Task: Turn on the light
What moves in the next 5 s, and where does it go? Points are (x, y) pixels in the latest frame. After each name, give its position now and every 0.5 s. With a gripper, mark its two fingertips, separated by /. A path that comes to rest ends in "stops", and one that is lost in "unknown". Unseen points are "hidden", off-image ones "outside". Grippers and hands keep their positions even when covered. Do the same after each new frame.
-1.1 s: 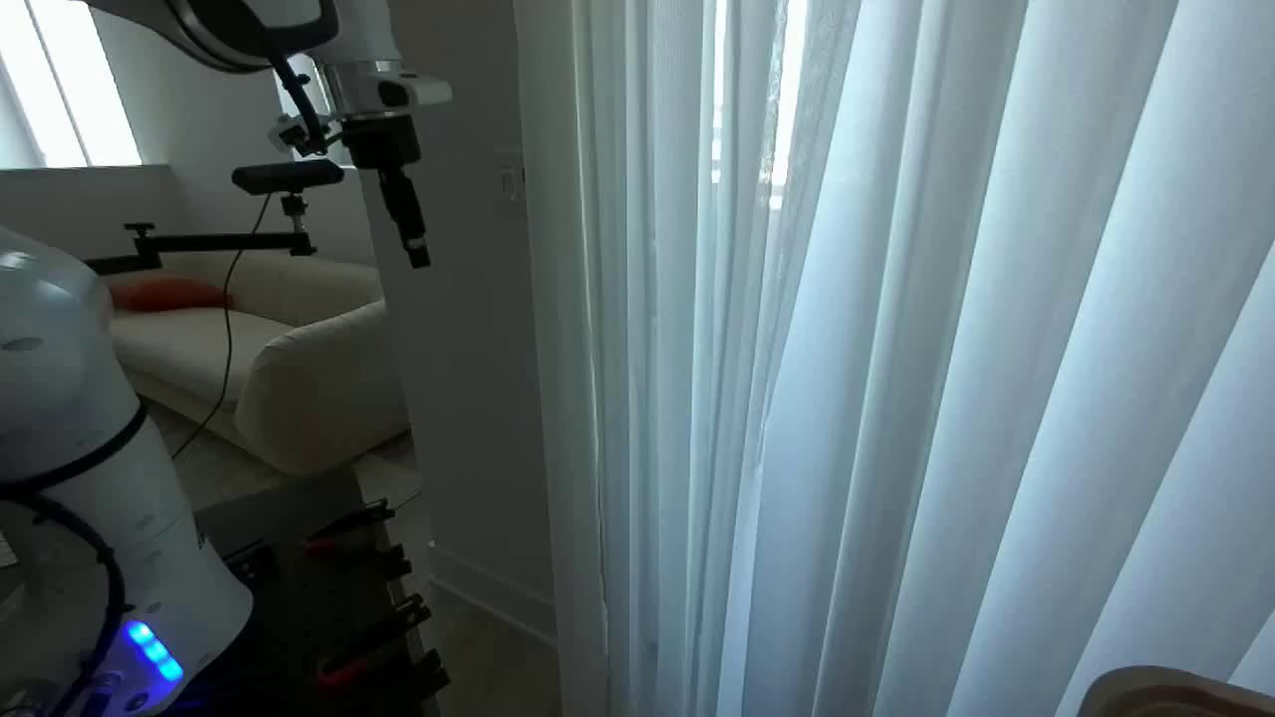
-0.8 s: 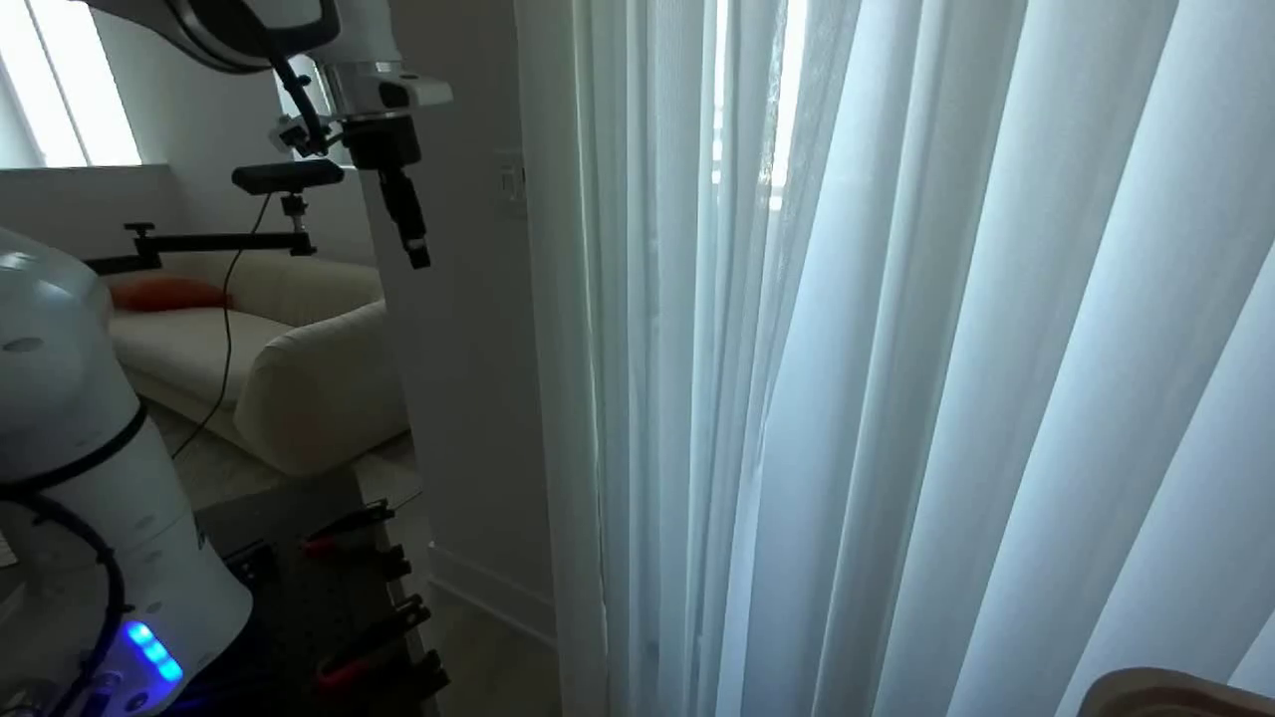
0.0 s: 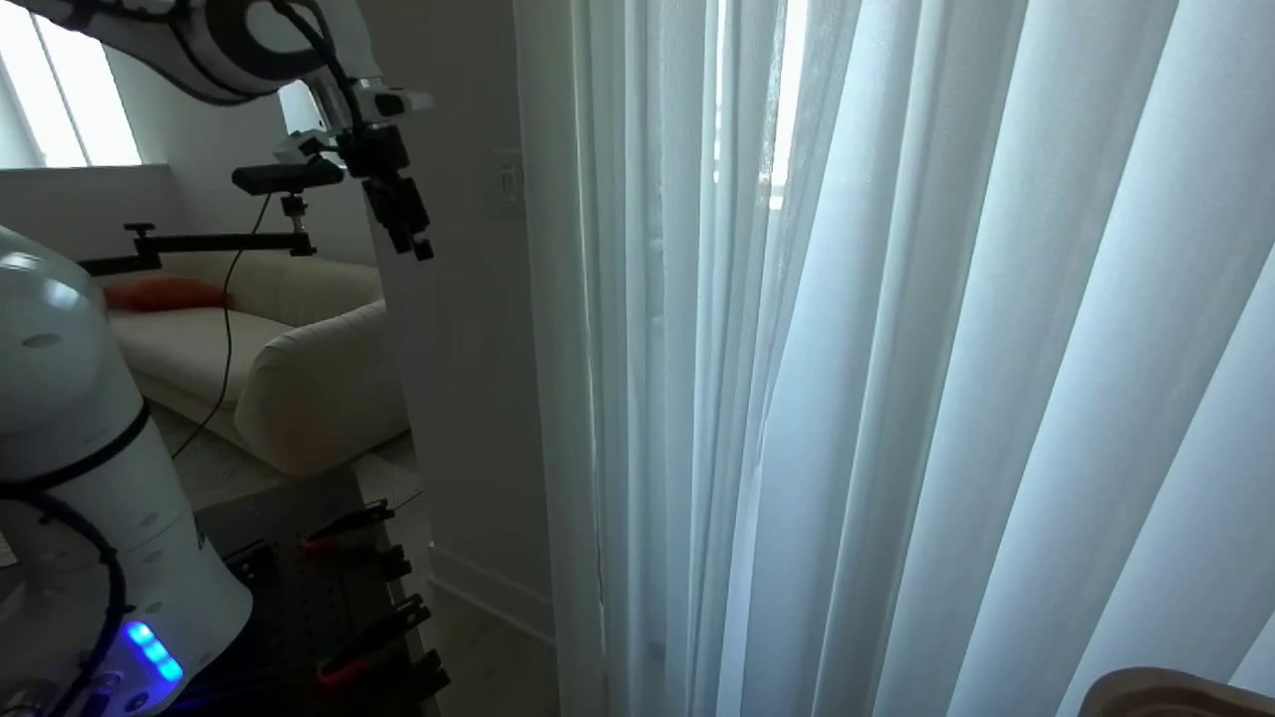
gripper: (428, 259)/(407, 252) (429, 230)/(402, 229) (475, 199)/(443, 204) (518, 207)/(498, 210) (517, 204)/(517, 204) (510, 206)/(510, 206) (514, 206)/(514, 206) (514, 220)/(513, 220) (498, 221)/(497, 221) (480, 204)/(480, 204) (482, 202)/(481, 202)

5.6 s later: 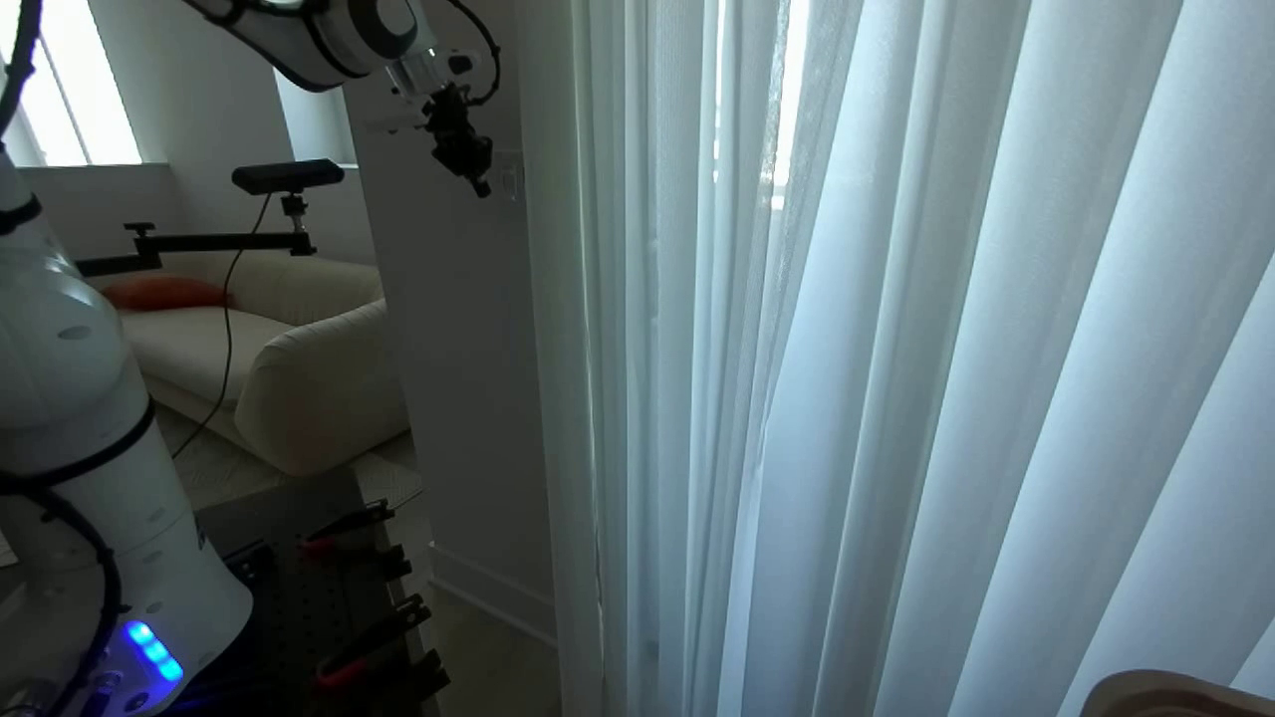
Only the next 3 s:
gripper: (486, 196)/(486, 196) (499, 198)/(499, 199) (515, 207)/(515, 207) (518, 211)/(518, 211) (503, 204)/(502, 204) (476, 189)/(460, 191) (494, 139)/(454, 147)

